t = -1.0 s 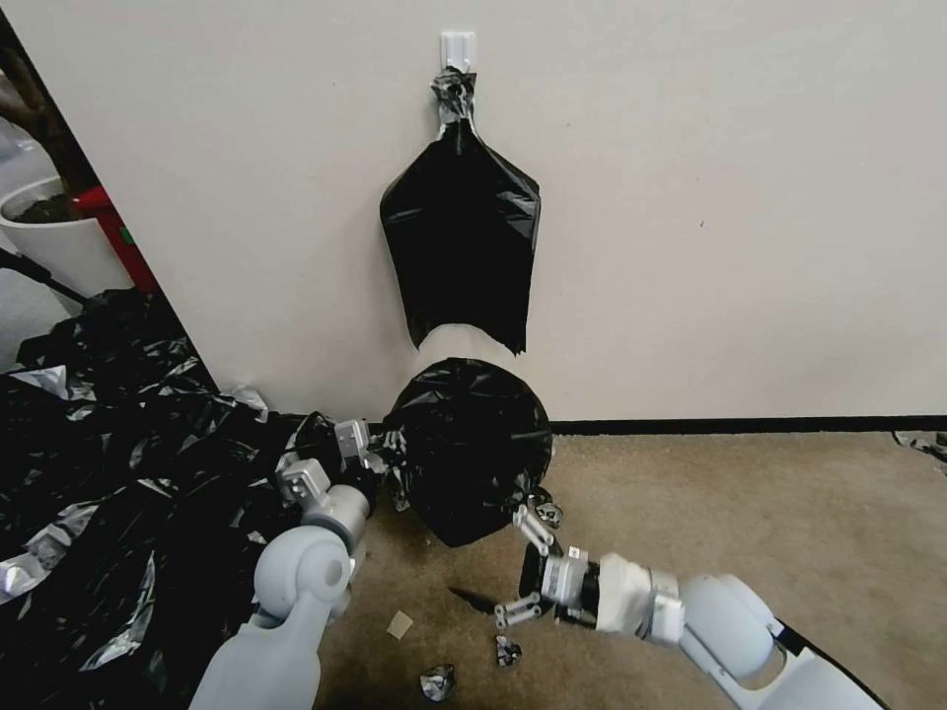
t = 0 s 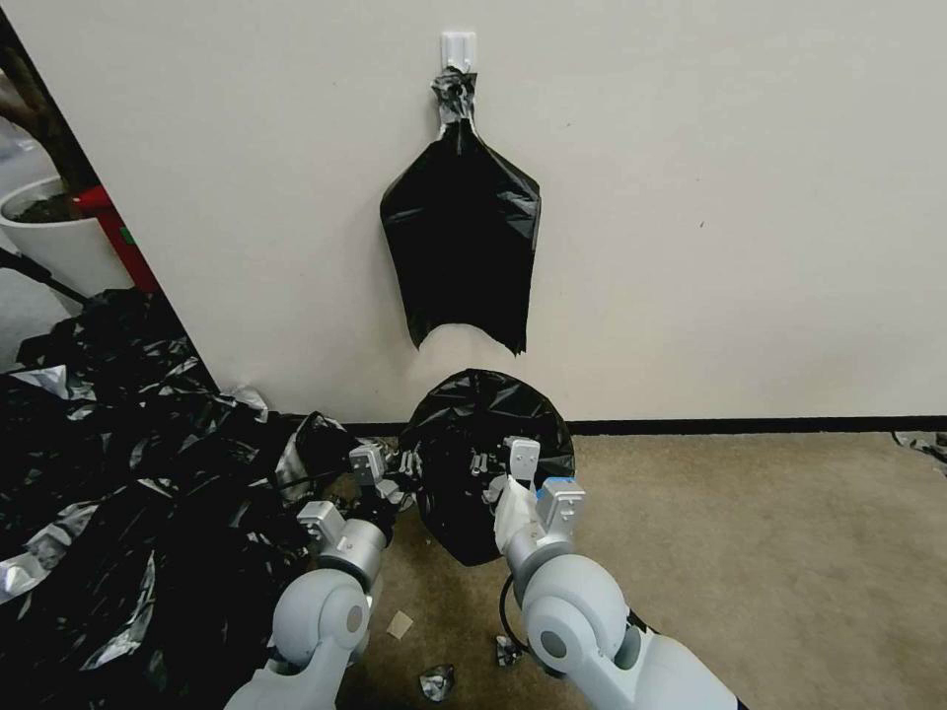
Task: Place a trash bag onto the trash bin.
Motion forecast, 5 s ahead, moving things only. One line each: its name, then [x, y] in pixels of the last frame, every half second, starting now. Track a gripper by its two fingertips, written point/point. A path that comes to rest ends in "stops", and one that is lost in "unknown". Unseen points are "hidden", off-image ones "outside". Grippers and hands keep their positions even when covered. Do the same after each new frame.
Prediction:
black trash bag: [485, 464] [498, 474] [507, 481] [518, 485] [525, 487] [528, 490] [530, 493] [522, 499] [499, 523] [491, 540] [490, 543]
white round trash bin: [485, 453] [499, 466] [509, 475] [519, 481] [527, 484] [530, 487] [532, 489] [523, 496] [499, 526] [491, 544] [491, 547]
robot's left gripper: [421, 430]/[423, 430] [430, 443]/[433, 443] [440, 441]/[443, 441] [447, 441]/[450, 441] [452, 441]/[455, 441] [455, 439]/[458, 439] [458, 439]/[461, 440] [449, 441]/[453, 441] [429, 471]/[432, 470] [425, 499]/[434, 496] [387, 481]/[427, 474]
robot's right gripper: [470, 436]/[470, 436] [491, 449]/[491, 449] [491, 456]/[491, 456] [506, 456]/[506, 456] [511, 466]/[511, 466] [527, 464]/[526, 464] [530, 464]/[529, 464] [507, 466]/[502, 467] [522, 422]/[480, 433] [549, 427]/[483, 442] [560, 423]/[494, 434]

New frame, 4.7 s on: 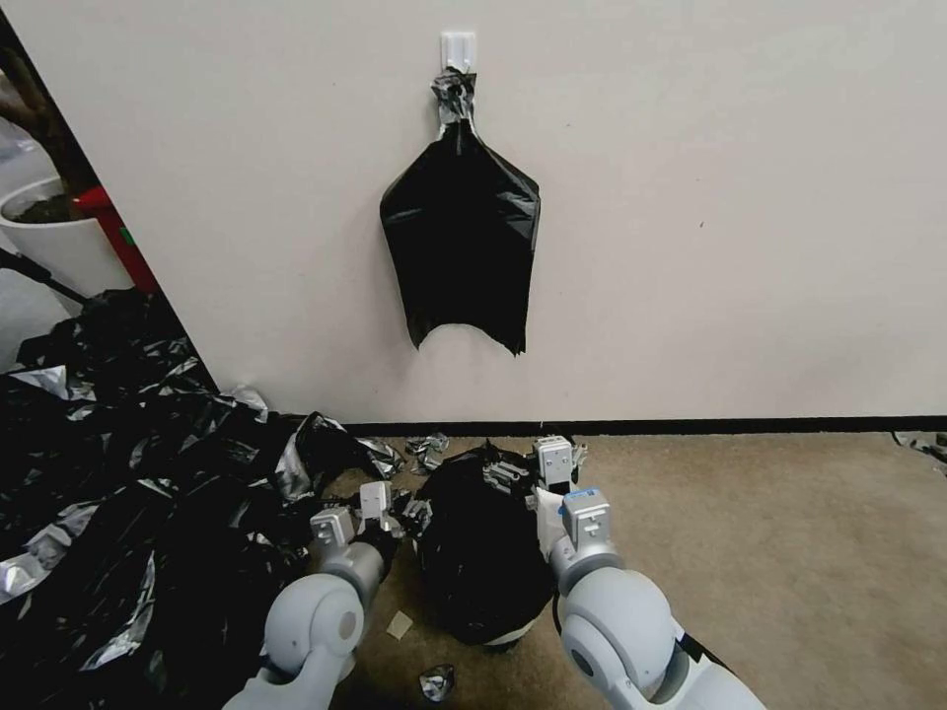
robot's left gripper: [413, 497]/[434, 493] [377, 486]/[428, 479] [368, 492]/[416, 490] [387, 489]/[425, 501] [321, 378]/[374, 390] [247, 388]/[313, 386] stops
robot's right gripper: [552, 428]/[487, 441] [563, 422]/[497, 432] [576, 420]/[511, 428] [576, 422]/[511, 431] [609, 394]/[543, 395] [665, 408]/[595, 401] stops

